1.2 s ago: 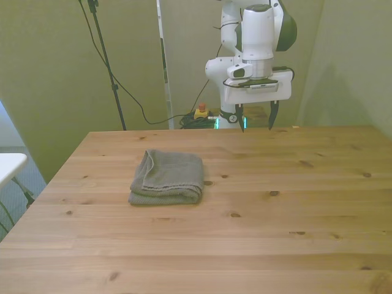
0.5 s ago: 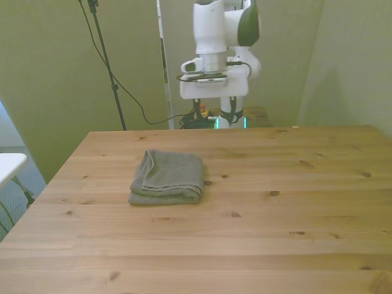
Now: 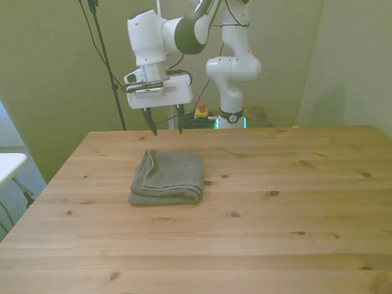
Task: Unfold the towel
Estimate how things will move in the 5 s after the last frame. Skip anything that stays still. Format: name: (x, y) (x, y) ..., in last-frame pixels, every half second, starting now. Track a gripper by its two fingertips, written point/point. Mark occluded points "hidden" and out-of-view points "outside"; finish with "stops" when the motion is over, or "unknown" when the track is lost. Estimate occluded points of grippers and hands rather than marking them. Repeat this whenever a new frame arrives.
grey towel: (168, 178) (168, 178) (168, 178) (168, 178) (168, 178) (168, 178) (168, 178) (168, 179) (168, 179) (174, 180) (181, 181)
gripper: (156, 133)/(179, 132) (153, 140)/(174, 132) (137, 142)/(157, 134) (144, 153)/(164, 144) (148, 159)/(168, 149) (149, 163)/(169, 153) (146, 161)/(164, 153) (150, 160)/(160, 155) (154, 158)/(155, 157) (161, 155)/(161, 155) (205, 144)/(205, 144)

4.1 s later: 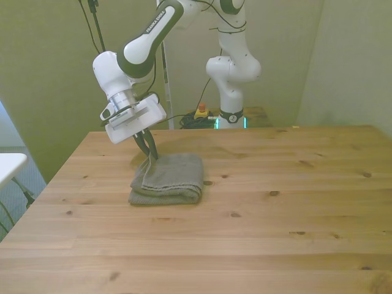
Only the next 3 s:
grey towel: (168, 179) (175, 180) (183, 181) (190, 182) (209, 182) (216, 183) (219, 186)
gripper: (154, 158)/(155, 157) (169, 155)/(169, 155) (208, 141)/(208, 141) (226, 144)/(226, 144) (255, 144)/(255, 144) (264, 148)/(264, 148) (261, 143)/(270, 140)

